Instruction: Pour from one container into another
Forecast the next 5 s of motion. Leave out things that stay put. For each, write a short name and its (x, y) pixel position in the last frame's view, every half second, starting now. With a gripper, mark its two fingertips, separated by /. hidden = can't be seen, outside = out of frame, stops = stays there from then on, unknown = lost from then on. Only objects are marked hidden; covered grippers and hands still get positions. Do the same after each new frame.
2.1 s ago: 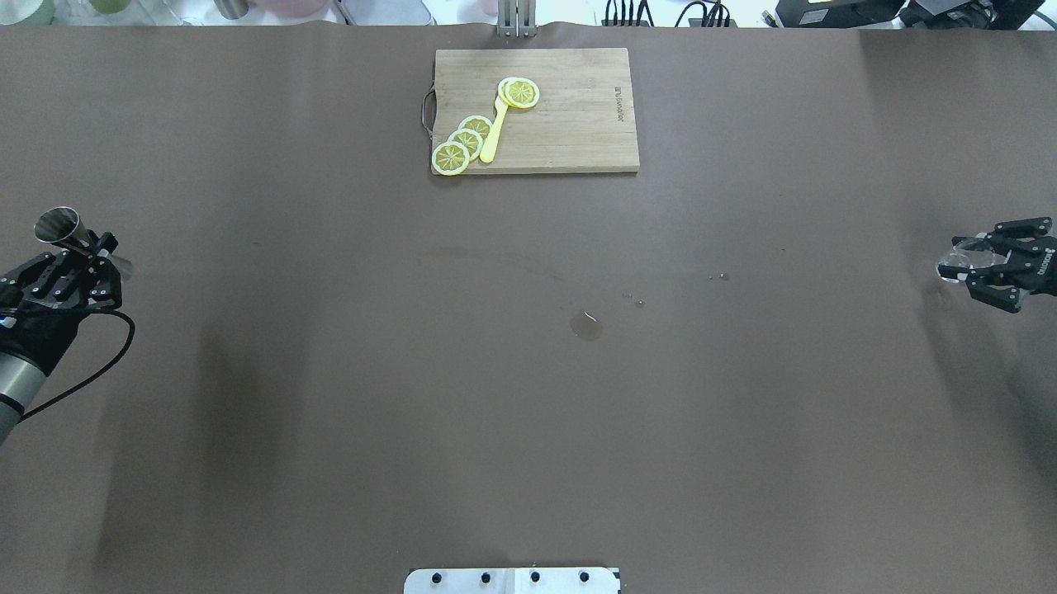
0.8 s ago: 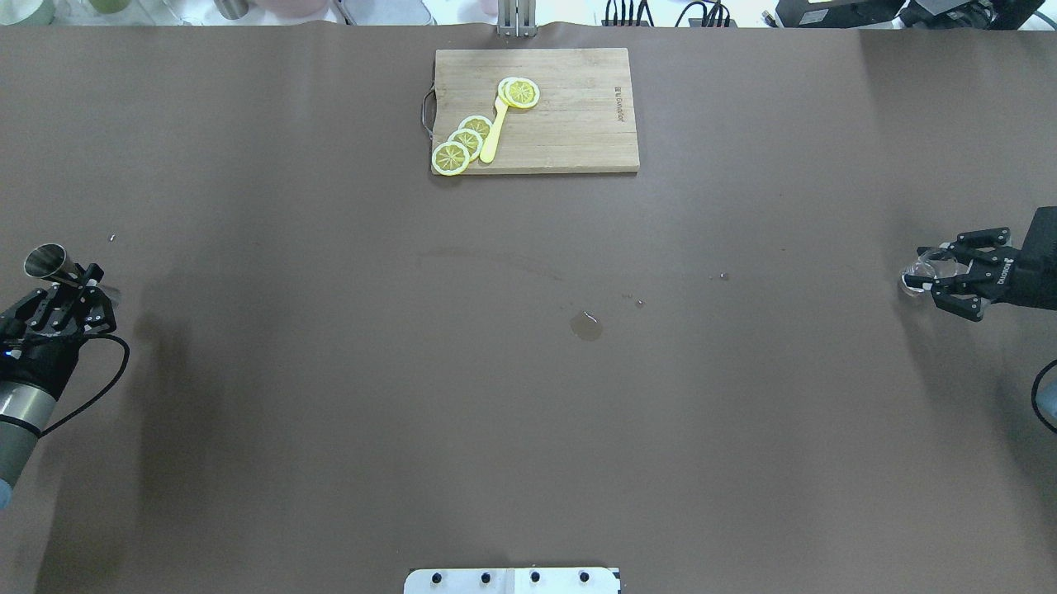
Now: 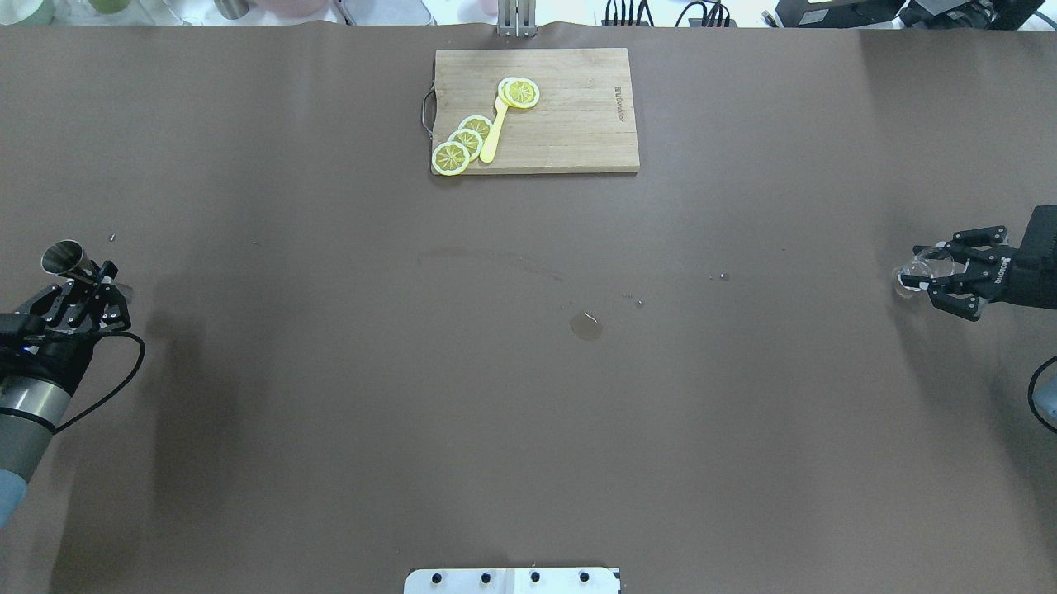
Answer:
steel jigger: (89, 274) (106, 271) (114, 272) (122, 274) (129, 275) (133, 277) (134, 285) stops
robot's left gripper: (99, 263)/(113, 263) (114, 258)/(129, 259) (123, 261)/(137, 262) (132, 263)/(146, 264) (138, 265)/(152, 265) (143, 265)/(157, 266) (133, 266)/(166, 267) (122, 269)/(174, 271) (116, 270)/(177, 272) (102, 269)/(165, 271) (86, 276)/(150, 278)
robot's right gripper: (901, 277)/(912, 252) (902, 284)/(919, 246) (905, 289)/(926, 242) (927, 299)/(947, 251) (1008, 313)/(1028, 267) outside outside outside outside outside outside

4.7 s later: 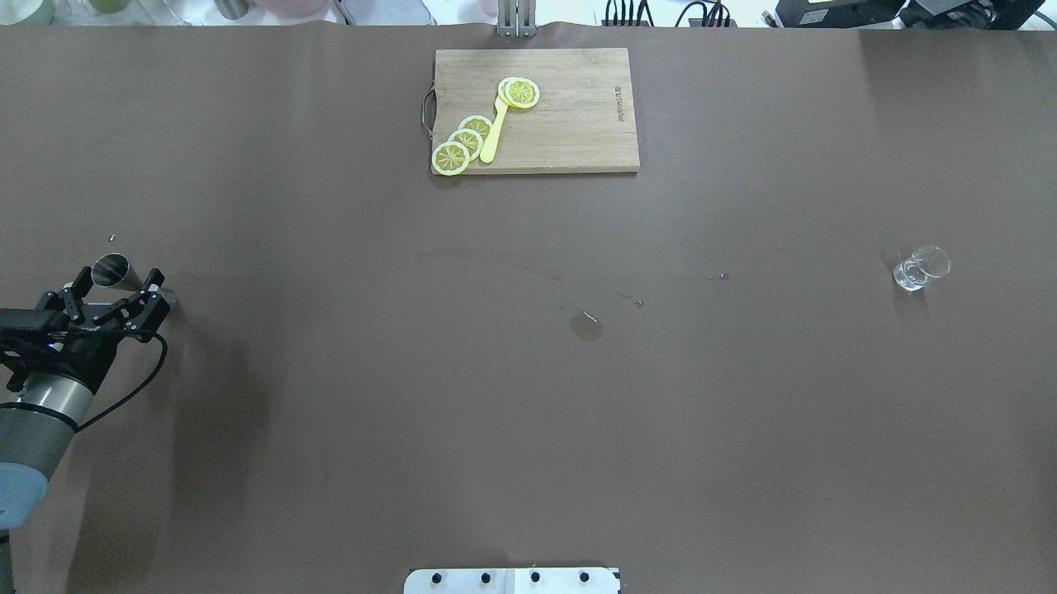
robot's left gripper: (96, 269)/(159, 272) (75, 283)/(140, 287) (60, 305)/(129, 312) (54, 310)/(125, 319) (63, 296)/(135, 313) (84, 254)/(152, 278) (128, 188)/(193, 217) (116, 154)/(179, 190) (63, 151)/(121, 191) (17, 166)/(67, 203) outside

